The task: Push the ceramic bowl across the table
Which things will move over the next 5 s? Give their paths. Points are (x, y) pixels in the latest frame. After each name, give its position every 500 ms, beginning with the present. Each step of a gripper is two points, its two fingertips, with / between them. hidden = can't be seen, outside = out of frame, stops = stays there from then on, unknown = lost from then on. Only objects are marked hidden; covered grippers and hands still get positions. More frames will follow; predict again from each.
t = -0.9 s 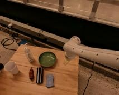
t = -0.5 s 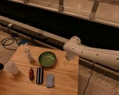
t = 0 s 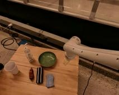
green ceramic bowl: (47, 59) (47, 59) (47, 59) (47, 59) (47, 59) (47, 59) (47, 59) (47, 59) (47, 59) (47, 59) (44, 58)
robot's right gripper: (65, 65)/(72, 57) (65, 65)/(72, 57) (65, 65)/(72, 57) (64, 64)/(71, 56) (56, 62)/(61, 54) (56, 63)/(62, 54) (58, 66)/(64, 59) (57, 67)/(63, 60) (55, 67)/(61, 60) (52, 66)/(58, 59) (49, 65)/(53, 57)

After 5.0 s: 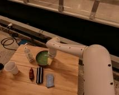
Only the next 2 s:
green ceramic bowl: (44, 58) (42, 59) (40, 59) stops
robot's right gripper: (49, 65)/(53, 57) (46, 65)/(50, 57) (44, 65)/(47, 57) (38, 62)/(41, 53) (36, 60)/(40, 51)

